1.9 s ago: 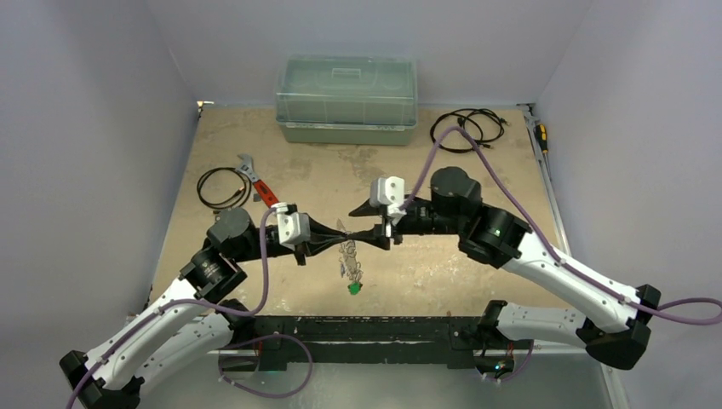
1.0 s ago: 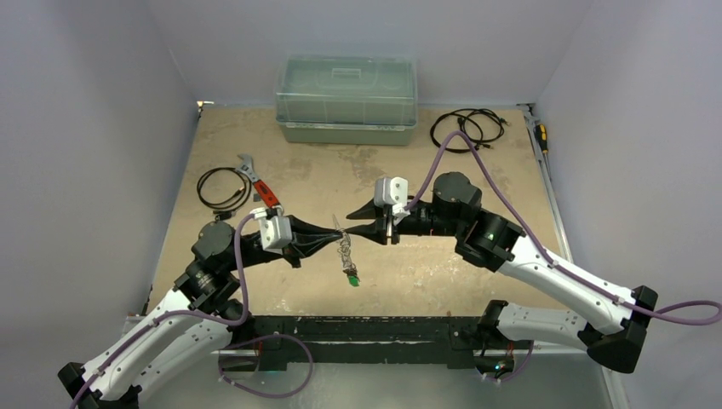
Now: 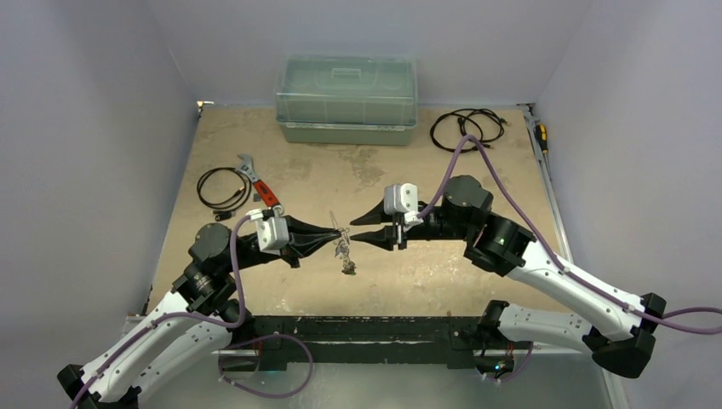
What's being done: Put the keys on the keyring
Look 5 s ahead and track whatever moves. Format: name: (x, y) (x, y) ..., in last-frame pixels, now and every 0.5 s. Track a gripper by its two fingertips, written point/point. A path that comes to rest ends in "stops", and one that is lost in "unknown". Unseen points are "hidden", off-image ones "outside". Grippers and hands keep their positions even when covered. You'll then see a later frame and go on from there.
robot's left gripper: (341, 233)/(341, 233) (340, 233)/(340, 233) (340, 233)/(340, 233) (340, 234)/(340, 234) (332, 222)/(337, 235) (331, 219)/(335, 235) (340, 229)/(342, 238) (343, 229)/(344, 234) (349, 233)/(349, 233) (350, 234)/(350, 234) (344, 230)/(344, 230)

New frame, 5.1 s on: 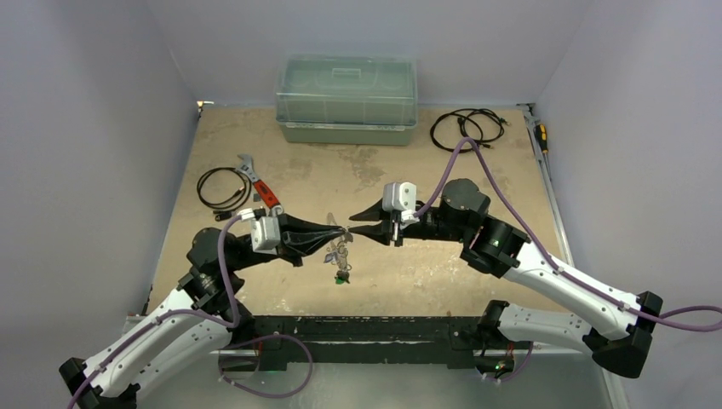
robot's right gripper: (348, 228)/(349, 219) (346, 235)/(346, 225) (345, 231)/(345, 231) (345, 231)/(345, 231) (345, 233)/(345, 233) (347, 246)/(347, 228) (347, 241)/(348, 221) (342, 237)/(343, 222) (342, 235)/(342, 227) stops

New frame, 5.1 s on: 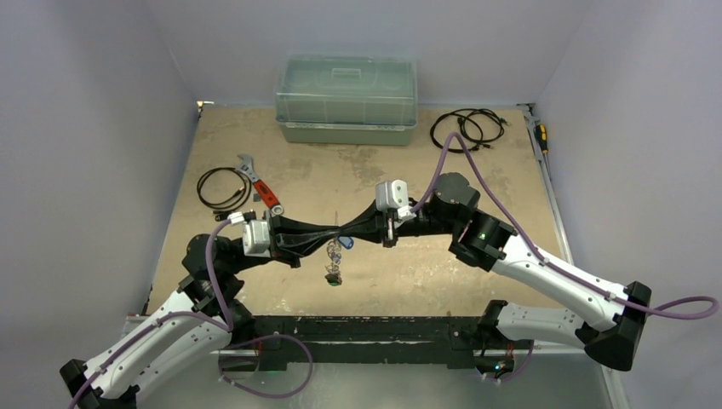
metal keyring plate with tagged keys: (335, 253) (337, 249) (340, 244) (345, 251) (346, 255) (347, 254) (347, 254) (349, 257) stops
robot's left gripper: (341, 230)/(341, 230) (328, 211)/(336, 239) (329, 211)/(335, 231) (334, 222)/(335, 233) (339, 227)/(341, 240) (344, 229)/(345, 235) (348, 237)/(348, 237) (349, 245)/(349, 245) (343, 243)/(343, 243) stops
robot's right gripper: (337, 232)/(337, 232) (339, 233)/(339, 233) (346, 228)/(346, 228) (349, 230)/(349, 230) (347, 233)/(347, 233) (347, 235)/(347, 235) (347, 236)/(347, 236) (353, 237)/(355, 216) (349, 235)/(350, 221) (347, 243)/(347, 232) (345, 236)/(345, 236)

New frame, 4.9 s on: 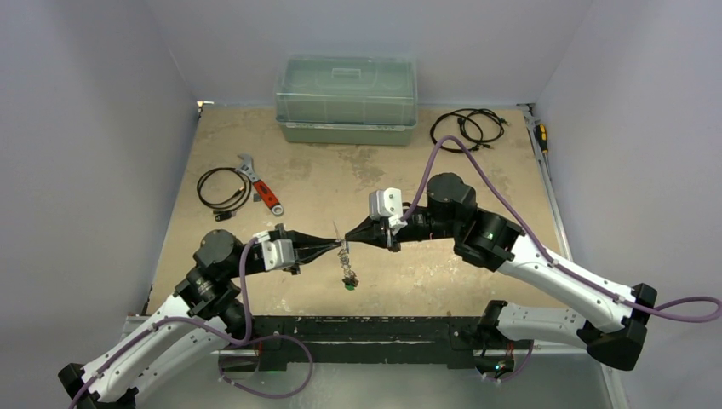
robot's left gripper: (341, 243)/(341, 243) (339, 243)/(339, 243) (335, 242)/(335, 242) (335, 241)/(335, 241) (337, 243)/(337, 243) (337, 243)/(337, 243) (336, 242)/(336, 242) (331, 226)/(336, 247) (329, 221)/(332, 242) (340, 226)/(341, 243) (343, 230)/(344, 244)
robot's right gripper: (345, 237)/(345, 237) (344, 236)/(344, 236) (343, 236)/(343, 236) (346, 242)/(346, 222) (342, 242)/(341, 228) (339, 243)/(339, 232) (337, 240)/(337, 239) (337, 237)/(337, 237) (343, 234)/(343, 234) stops

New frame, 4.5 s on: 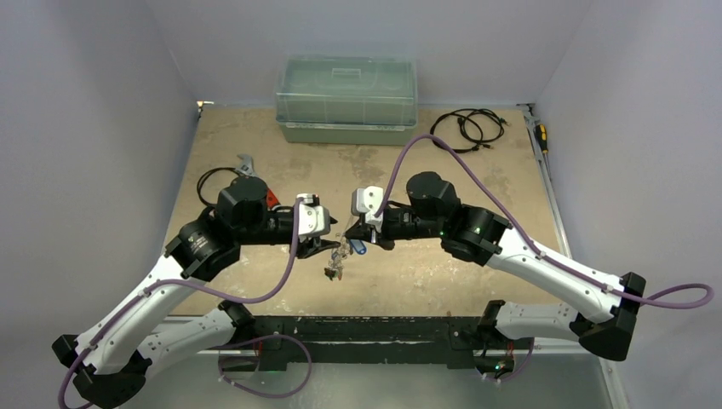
robot's left gripper: (340, 226)/(341, 243) (344, 230)/(344, 243) (345, 229)/(346, 242) (342, 229)/(342, 242) (345, 238)/(345, 240) (346, 242)/(346, 242) (344, 247)/(344, 247) (341, 250)/(341, 250) (337, 244)/(337, 244) stops
robot's right gripper: (345, 234)/(345, 234) (344, 237)/(344, 237) (344, 238)/(344, 238) (344, 239)/(344, 239) (344, 239)/(344, 239) (347, 247)/(347, 225) (348, 244)/(348, 226) (344, 246)/(344, 234) (347, 249)/(347, 228) (342, 244)/(342, 233) (341, 242)/(341, 238)

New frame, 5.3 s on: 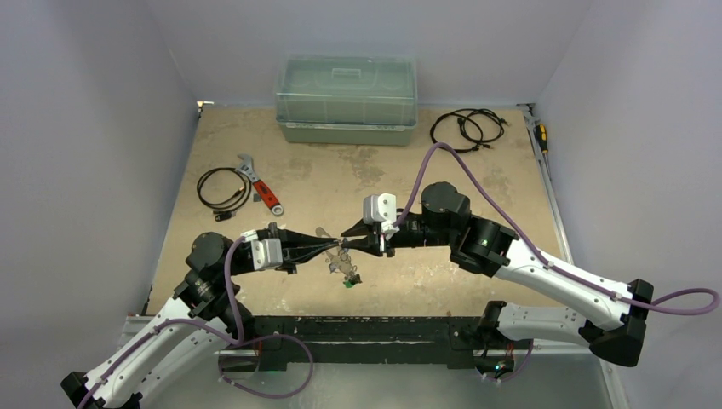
metal keyring plate with tagged keys: (340, 258) (339, 258) (338, 259) (335, 260) (332, 256) (327, 257) (325, 265) (314, 311) stops
robot's left gripper: (338, 242)/(338, 242) (338, 242)/(338, 242) (337, 241)/(337, 241) (334, 242)/(334, 242) (330, 238)/(330, 238) (327, 235)/(327, 235) (329, 234)/(329, 234) (327, 225)/(327, 225) (294, 185)/(312, 196) (277, 190)/(298, 199) (274, 190)/(295, 199)
robot's right gripper: (341, 244)/(341, 236) (341, 241)/(341, 239) (341, 239)/(341, 239) (342, 239)/(342, 239) (342, 242)/(343, 236) (340, 248)/(340, 228) (332, 244)/(332, 234) (329, 241)/(330, 233) (324, 278)/(330, 260) (297, 300)/(304, 288) (315, 274)/(326, 265)

